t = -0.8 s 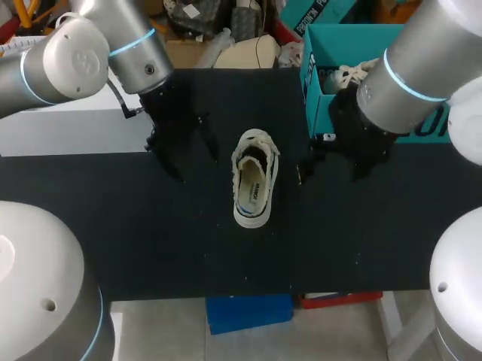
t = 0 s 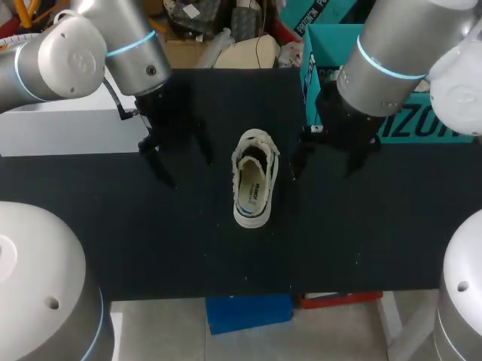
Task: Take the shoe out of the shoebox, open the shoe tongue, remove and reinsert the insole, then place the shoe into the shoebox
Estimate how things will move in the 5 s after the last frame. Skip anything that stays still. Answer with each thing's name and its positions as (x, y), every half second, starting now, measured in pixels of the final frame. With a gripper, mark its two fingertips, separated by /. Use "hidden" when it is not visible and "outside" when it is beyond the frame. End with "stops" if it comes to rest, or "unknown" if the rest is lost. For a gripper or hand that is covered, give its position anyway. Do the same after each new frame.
black and cream sneaker: (255, 178) (255, 178) (255, 178) (255, 178) (255, 178) (255, 178) (255, 178) (255, 178) (255, 178) (252, 176) (242, 156)
robot's left gripper: (211, 165)/(179, 187) (222, 161)/(191, 184) (224, 173)/(186, 185) (228, 166)/(190, 176) (228, 171)/(190, 176) (236, 161)/(199, 165) (243, 160)/(206, 163) (240, 169)/(215, 170) (241, 174)/(222, 174) (237, 176)/(236, 176) (232, 159)/(231, 159)
robot's right gripper: (296, 175)/(338, 175) (296, 175)/(338, 175) (296, 175)/(338, 175) (301, 178)/(343, 178) (314, 174)/(356, 172) (315, 169)/(357, 168) stops

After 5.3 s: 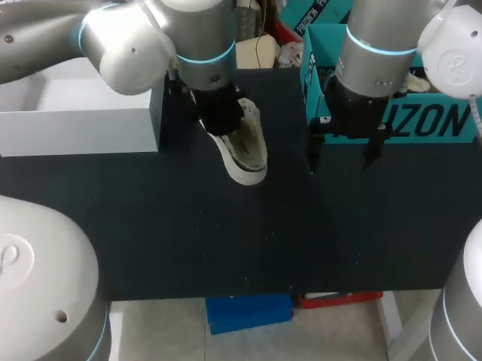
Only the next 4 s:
black and cream sneaker: (232, 131) (175, 100) (117, 68) (115, 71) (113, 74) (72, 58) (74, 76) (78, 92) (81, 102)
robot's left gripper: (219, 132)/(218, 133) (171, 85)/(170, 86) (110, 77)/(110, 78) (93, 80)/(93, 81) (104, 83)/(104, 84) (68, 68)/(68, 69) (70, 84)/(69, 85) (75, 101)/(75, 102) (79, 112)/(79, 113)

